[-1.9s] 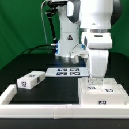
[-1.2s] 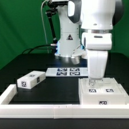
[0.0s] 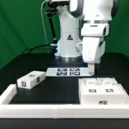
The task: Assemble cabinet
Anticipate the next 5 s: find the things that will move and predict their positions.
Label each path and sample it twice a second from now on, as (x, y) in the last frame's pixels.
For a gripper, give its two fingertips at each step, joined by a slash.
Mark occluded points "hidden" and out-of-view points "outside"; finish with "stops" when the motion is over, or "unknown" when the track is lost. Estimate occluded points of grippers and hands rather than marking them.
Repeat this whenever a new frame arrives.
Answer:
white cabinet body: (101, 93) (101, 93) (101, 93) (101, 93) (101, 93) (101, 93) (101, 93) (101, 93) (101, 92) (100, 91) (99, 88)
white cabinet door with handle: (91, 86) (91, 86) (91, 86) (91, 86) (91, 86) (91, 86) (91, 86) (91, 86) (91, 86) (89, 85) (89, 82)
gripper: (92, 74)/(96, 69) (89, 74)/(98, 69) (85, 74)/(103, 70) (83, 75)/(104, 73) (81, 78)/(103, 76) (81, 88)/(103, 86) (82, 88)/(104, 86) (84, 90)/(106, 88) (92, 90)/(98, 89) (92, 89)/(92, 89) (92, 78)/(92, 78)

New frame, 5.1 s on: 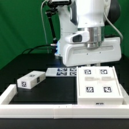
white cabinet body: (98, 87) (99, 82) (98, 82) (100, 81) (101, 82) (103, 85) stops
white cabinet door with handle: (89, 81) (89, 80) (89, 80) (90, 79) (92, 81) (93, 87) (94, 89) stops
gripper: (93, 76)/(93, 76) (92, 67)/(93, 67) (92, 66)/(92, 66) (94, 59)/(94, 59) (94, 59)/(94, 59) (94, 58)/(94, 58) (93, 59)/(98, 59) (64, 67)/(84, 65) (49, 67)/(69, 65) (45, 67)/(65, 65) (35, 68)/(55, 66)

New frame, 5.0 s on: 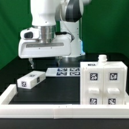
white cabinet top block: (31, 79) (31, 79) (31, 79) (31, 79) (31, 79) (37, 77) (42, 74) (58, 61) (65, 55) (69, 53) (77, 48)
gripper: (35, 68)/(55, 66) (26, 68)/(46, 69) (25, 69)/(42, 71) (22, 73)/(40, 75) (21, 77)/(39, 80) (25, 78)/(38, 80) (38, 71)/(52, 72) (52, 60)/(66, 61) (60, 54)/(75, 55) (64, 52)/(80, 52) (73, 43)/(91, 43)

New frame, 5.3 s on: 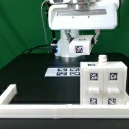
white cabinet body: (103, 86) (103, 86) (103, 86) (103, 86) (103, 86) (103, 86) (101, 86) (99, 86) stops
white cabinet door with handle: (94, 89) (94, 89) (94, 89) (93, 89) (93, 89) (93, 89) (92, 89) (89, 89) stops
white cabinet top block: (81, 45) (87, 43) (89, 45) (94, 46) (98, 48) (103, 50) (102, 52) (100, 53) stops
gripper: (73, 43)/(91, 44) (79, 42)/(99, 42) (80, 43)/(100, 43) (88, 47)/(108, 47) (91, 49)/(112, 49) (91, 52)/(112, 52) (88, 54)/(109, 54) (88, 56)/(108, 56) (88, 56)/(108, 56) (88, 56)/(108, 56) (83, 56)/(112, 56)

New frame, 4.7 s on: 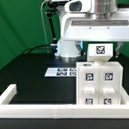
white cabinet body: (99, 86) (99, 86) (99, 86) (99, 86) (98, 86) (96, 86) (94, 86) (94, 86) (94, 86) (95, 85) (97, 85)
white cabinet door with handle: (89, 89) (89, 89) (89, 89) (89, 89) (88, 89) (86, 89) (84, 89) (84, 89) (84, 88) (85, 88) (86, 87)
white cabinet top block: (100, 53) (100, 53) (100, 53) (100, 53) (98, 53) (94, 53) (92, 53) (93, 54) (94, 54) (95, 55) (97, 55)
gripper: (84, 56)/(112, 56) (84, 53)/(113, 53) (85, 49)/(114, 48) (81, 53)/(109, 53) (85, 55)/(106, 55) (84, 55)/(105, 55) (86, 55)/(104, 55) (90, 54)/(103, 55) (93, 54)/(102, 55) (97, 54)/(98, 55) (104, 53)/(98, 56)

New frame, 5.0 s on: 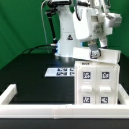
gripper: (104, 53)/(98, 56) (105, 50)/(97, 53) (105, 45)/(98, 47) (99, 43)/(105, 43) (90, 44)/(110, 39) (82, 48)/(109, 43) (76, 49)/(103, 42) (75, 51)/(97, 45) (78, 52)/(95, 47) (84, 57)/(103, 51) (87, 56)/(101, 52)

